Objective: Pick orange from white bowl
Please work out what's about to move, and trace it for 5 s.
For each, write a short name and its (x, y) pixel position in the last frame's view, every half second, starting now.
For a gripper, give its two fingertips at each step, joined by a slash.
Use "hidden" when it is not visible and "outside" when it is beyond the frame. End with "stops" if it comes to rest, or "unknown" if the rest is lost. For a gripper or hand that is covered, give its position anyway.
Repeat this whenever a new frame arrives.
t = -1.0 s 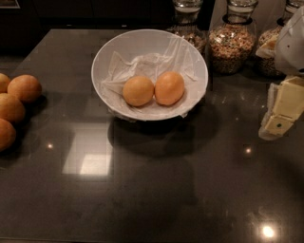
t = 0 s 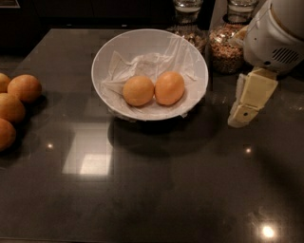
robot gripper: (234, 125)/(229, 42) (217, 120)/(212, 40) (201, 115)/(195, 38) (183, 110)/(177, 35) (163, 106)/(160, 32) (152, 104)/(147, 34) (150, 105)/(145, 41) (150, 106)/(145, 48) (148, 105)/(143, 56) (145, 103)/(139, 57) (142, 104)/(134, 59)

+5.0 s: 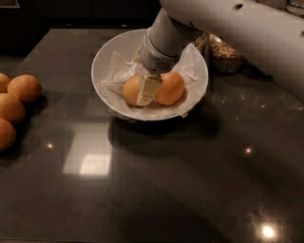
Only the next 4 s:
yellowish orange: (138, 91) (138, 91) (138, 91) (138, 91) (138, 91) (139, 90) (141, 89) (150, 77) (163, 67)
robot gripper: (142, 104)/(134, 59) (138, 108)/(130, 65) (137, 111)/(130, 71) (137, 109)/(131, 74) (137, 109)/(133, 77) (138, 108)/(135, 76) (140, 107)/(136, 73) (148, 96)/(145, 61) (160, 87)/(157, 53)

